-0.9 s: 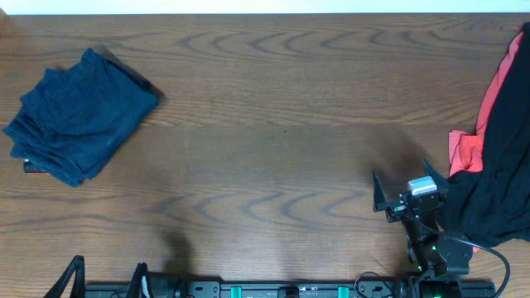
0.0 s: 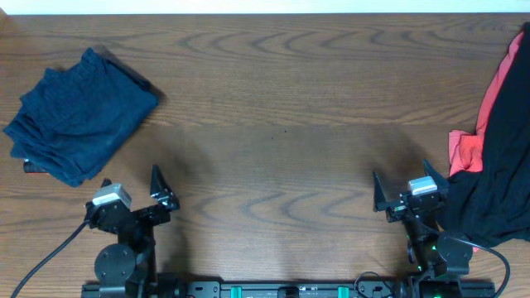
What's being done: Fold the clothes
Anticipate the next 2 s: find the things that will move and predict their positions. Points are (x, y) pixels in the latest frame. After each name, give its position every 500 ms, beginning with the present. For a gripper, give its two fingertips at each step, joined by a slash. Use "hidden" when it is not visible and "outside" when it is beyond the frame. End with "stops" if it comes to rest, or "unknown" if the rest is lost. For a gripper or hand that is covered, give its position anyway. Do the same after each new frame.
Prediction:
robot's left gripper: (110, 179)/(155, 165) (123, 176)/(163, 162) stops

